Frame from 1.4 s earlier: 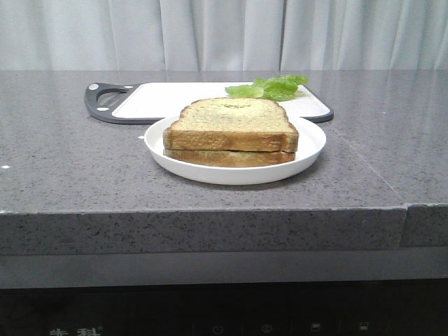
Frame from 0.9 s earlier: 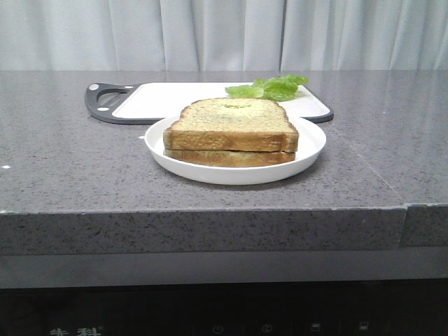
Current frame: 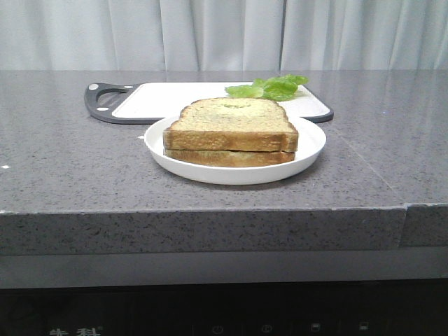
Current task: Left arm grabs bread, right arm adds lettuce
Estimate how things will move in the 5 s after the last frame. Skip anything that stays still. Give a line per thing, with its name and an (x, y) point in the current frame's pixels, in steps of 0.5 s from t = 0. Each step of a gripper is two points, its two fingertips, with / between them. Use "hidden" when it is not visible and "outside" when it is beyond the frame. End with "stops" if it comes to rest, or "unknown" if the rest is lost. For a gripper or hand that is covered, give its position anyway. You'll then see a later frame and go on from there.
toasted bread slice: (231, 125) (231, 125) (231, 125) (231, 125) (231, 125) (231, 125) (237, 126) (240, 124) (237, 102) (232, 74) (137, 20)
toasted bread slice: (230, 141) (230, 141) (230, 141) (230, 141) (230, 141) (230, 141) (235, 139) (239, 138) stops
white round plate: (235, 148) (235, 148) (235, 148) (235, 148) (235, 148) (235, 148) (239, 146) (243, 146) stops
left gripper: outside outside outside outside (113, 49)/(199, 37) (158, 100)/(238, 99) (175, 124)/(252, 125) (193, 122)/(230, 122) (198, 92)/(221, 89) (199, 55)/(216, 48) outside

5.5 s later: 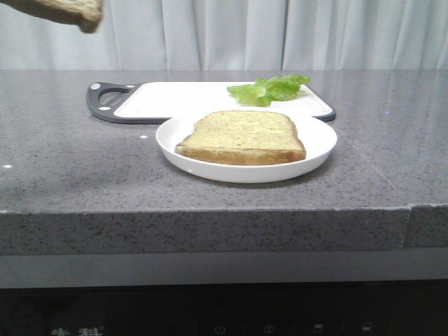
toasted bread slice: (49, 4) (13, 7) (12, 8) (11, 9) (10, 10) (9, 12) (7, 15) (7, 16) (7, 16) (8, 16) (11, 18)
green lettuce leaf: (268, 90) (268, 90) (268, 90) (268, 90) (264, 90) (258, 91) (252, 91) (250, 98) (249, 109) (249, 116) (249, 116)
right gripper: outside (355, 52)/(410, 34) (295, 81)/(338, 62) (281, 92)/(299, 86) (286, 92)/(292, 96) (285, 91)/(293, 98) (284, 91)/(294, 101) (279, 95)/(289, 106) (271, 102)/(280, 113) (265, 102)/(274, 113) outside

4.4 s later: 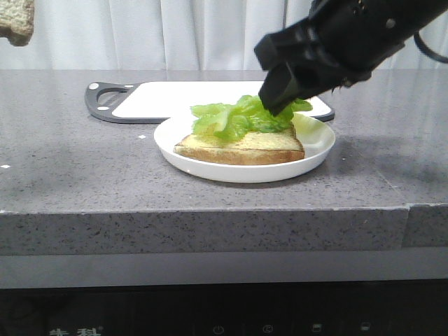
toasted bread slice: (7, 16) (11, 17) (14, 18) (18, 20) (111, 21) (204, 23) (263, 50) (254, 93) (254, 101) stops
left gripper: outside outside outside outside outside outside (219, 50)/(233, 34) (213, 84)/(232, 68) (185, 46)/(210, 30) (169, 20)/(197, 3) outside

